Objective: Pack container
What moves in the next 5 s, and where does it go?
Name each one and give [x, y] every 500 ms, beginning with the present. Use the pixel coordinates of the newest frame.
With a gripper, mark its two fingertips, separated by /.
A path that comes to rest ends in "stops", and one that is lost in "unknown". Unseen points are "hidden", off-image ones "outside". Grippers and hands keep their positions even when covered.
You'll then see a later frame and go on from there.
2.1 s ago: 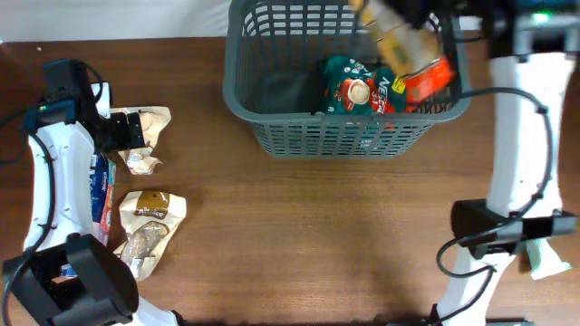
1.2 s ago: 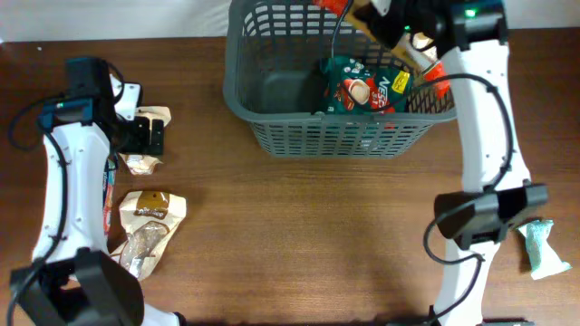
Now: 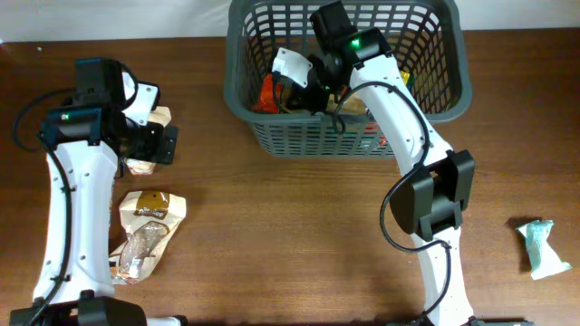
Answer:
orange spaghetti packet: [319, 103] [322, 110] [325, 117] stops
small mint green packet: [543, 249] [543, 249] [543, 249] [543, 249] [543, 249] [543, 249] [543, 248] [544, 246] [546, 244] [543, 206] [531, 103]
robot's left gripper: [121, 138]/[171, 146] [119, 138]/[169, 147] [102, 132]/[154, 139] [83, 138]/[137, 141] stops
robot's right gripper: [288, 104]/[289, 98] [281, 104]/[297, 68] [436, 3]/outside [551, 72]/outside outside [561, 224]/[542, 241] [563, 244]/[542, 259] [555, 253]/[534, 270] [553, 257]/[547, 264] [558, 247]/[557, 249] [515, 92]/[515, 95]

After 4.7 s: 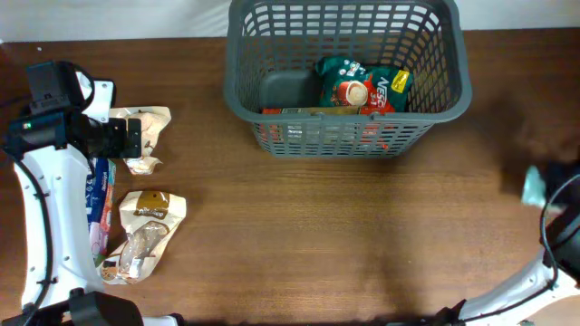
small mint green packet: [541, 187] [525, 47] [391, 14] [361, 60] [352, 81] stops
multicolour tissue multipack: [92, 216] [92, 216] [92, 216] [92, 216] [92, 216] [92, 216] [92, 216] [77, 185] [107, 64] [235, 19] [303, 43]
robot's left gripper: [83, 138]/[136, 139] [83, 138]/[136, 139] [83, 138]/[136, 139] [82, 134]/[135, 135] [65, 142]/[119, 139] [75, 180]/[119, 186] [89, 198]/[122, 200] [99, 195]/[106, 195] outside outside [332, 4]/[336, 15]
robot's right gripper: [546, 195]/[547, 197] [521, 20]/[522, 22] outside [336, 39]/[376, 28] [367, 13]/outside [437, 5]/outside [433, 9]/outside [433, 7]/outside [433, 7]/outside [437, 13]/outside outside

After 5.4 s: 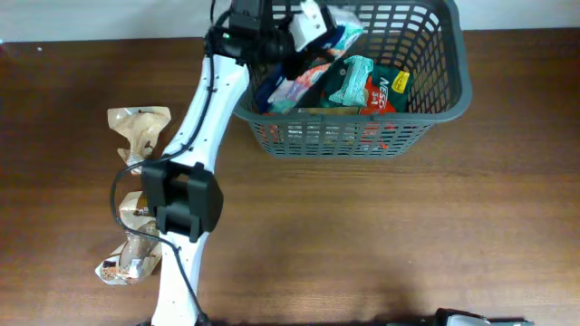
multicolour tissue multipack: [308, 62] [309, 65] [310, 68] [320, 83] [320, 91] [317, 82] [313, 74] stops
robot's left gripper: [330, 46]/[333, 54] [330, 53]/[332, 61] [332, 57]/[335, 65] [345, 71]/[355, 107] [336, 84]/[348, 119] [341, 15]/[355, 63] [253, 4]/[279, 49] [132, 36]/[174, 61] [134, 86]/[169, 99] [143, 123]/[176, 134] [126, 88]/[164, 99]
robot's right gripper: outside outside outside [510, 101]/[558, 121] [527, 85]/outside [528, 82]/outside [577, 88]/outside outside outside outside [578, 93]/outside

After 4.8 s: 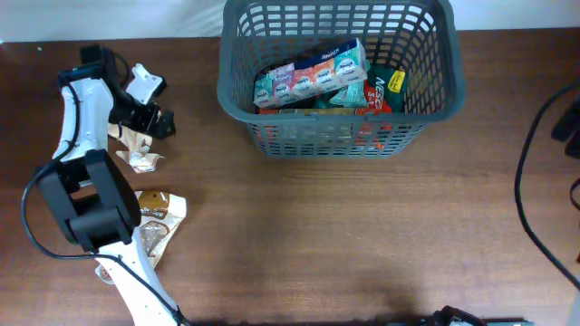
crumpled beige pouch: [134, 139] [135, 137] [135, 136] [136, 136] [136, 137] hidden hidden hidden [352, 70] [330, 84] [330, 84]
robot's left gripper: [140, 119]/[174, 130] [112, 86]/[153, 79] [128, 114]/[169, 97] [116, 126]/[159, 114] [129, 155]/[167, 141] [148, 148]/[149, 148] [126, 25]/[126, 25] outside [347, 80]/[349, 84] [309, 6]/[330, 50] [91, 47]/[147, 55]
robot's right gripper: outside [578, 93]/outside [578, 93]/outside [578, 93]/outside [578, 93]/outside [578, 93]/outside [577, 92]/outside [577, 91]/outside [575, 89]/outside [578, 87]/outside outside

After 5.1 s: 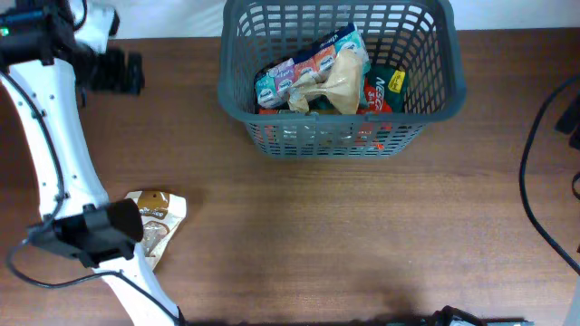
cream pouch with brown label: [143, 236] [143, 236] [143, 236] [143, 236] [143, 236] [143, 236] [143, 236] [143, 236] [140, 233] [133, 229] [132, 189]
robot's left gripper: [94, 79]/[145, 82] [108, 148]/[155, 147] [109, 237]/[164, 244] [96, 248]/[151, 255] [113, 235]/[160, 245] [128, 236]/[173, 247] [135, 237]/[180, 242] [111, 242]/[158, 238] [109, 243]/[153, 233] [129, 233]/[143, 230] [134, 224]/[136, 224]
robot's right gripper: outside outside [567, 78]/outside [549, 93]/outside [570, 125]/outside [564, 129]/outside [567, 122]/outside stops

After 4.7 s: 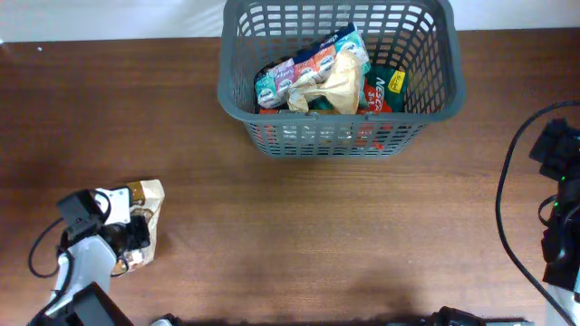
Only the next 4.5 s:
orange spaghetti packet: [322, 121] [322, 121] [322, 121] [322, 121] [322, 121] [307, 122] [269, 124] [246, 125] stops
multicolour tissue multipack: [312, 67] [312, 67] [312, 67] [312, 67] [312, 67] [298, 68] [263, 69] [242, 70] stops
crumpled beige pouch: [330, 84] [330, 84] [330, 84] [330, 84] [331, 84] [318, 85] [282, 86] [260, 87] stops
cream pouch with brown label: [130, 227] [134, 163] [137, 99] [178, 14] [291, 41] [308, 89] [267, 97] [243, 102] stops
grey plastic basket: [342, 74] [342, 74] [342, 74] [342, 74] [342, 74] [325, 75] [283, 76] [257, 77] stops
green Nescafe bag: [362, 88] [362, 88] [362, 88] [362, 88] [362, 88] [349, 88] [317, 90] [297, 91] stops
robot's left gripper: [134, 232]/[143, 230] [129, 217]/[131, 216] [138, 114]/[141, 114] outside [327, 50]/[328, 51] [283, 59]/[314, 88] [212, 18]/[254, 47] outside/[242, 25] outside/[266, 27] outside/[263, 22]
robot's right gripper: [566, 122]/outside [566, 122]/outside [566, 121]/outside [560, 113]/outside [558, 113]/outside [563, 108]/outside outside [566, 258]/outside [544, 261]/outside [530, 277]/outside

